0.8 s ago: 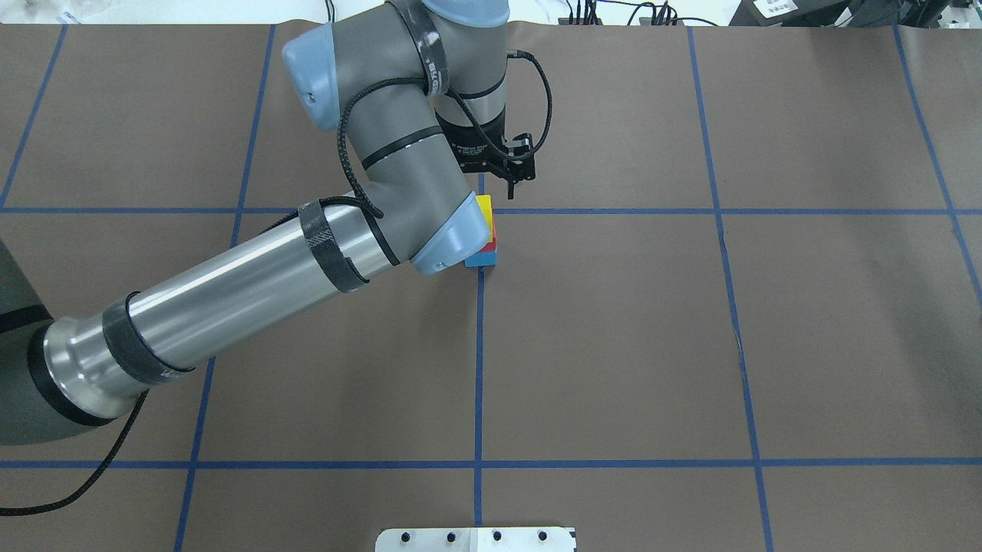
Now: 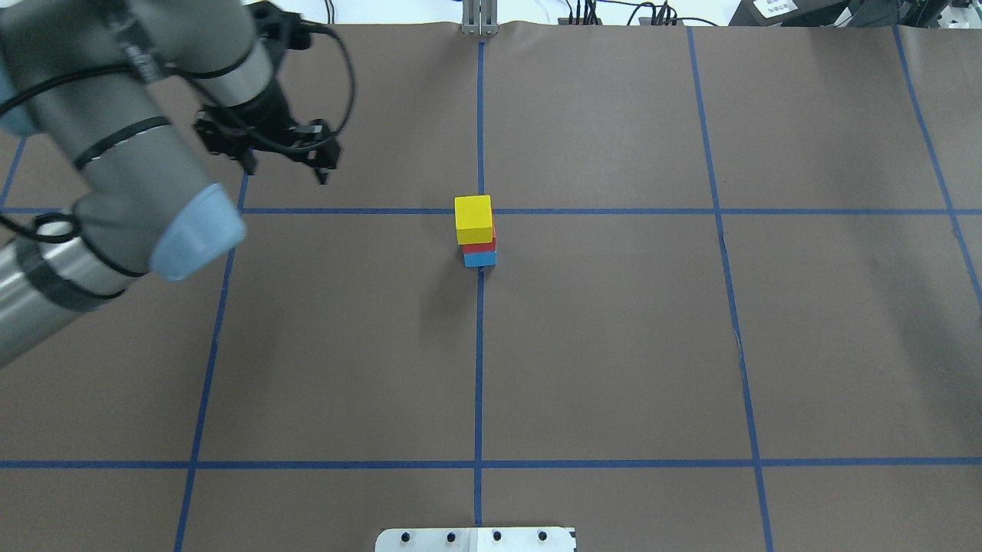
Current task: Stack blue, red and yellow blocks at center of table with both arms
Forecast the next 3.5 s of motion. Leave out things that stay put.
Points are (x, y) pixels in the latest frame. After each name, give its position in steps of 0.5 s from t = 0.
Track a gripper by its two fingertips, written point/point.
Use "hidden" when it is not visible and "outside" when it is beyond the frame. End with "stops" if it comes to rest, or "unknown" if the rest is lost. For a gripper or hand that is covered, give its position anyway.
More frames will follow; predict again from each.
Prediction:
robot's left gripper: (148, 163)/(213, 174) outside/(11, 178) outside outside outside stops

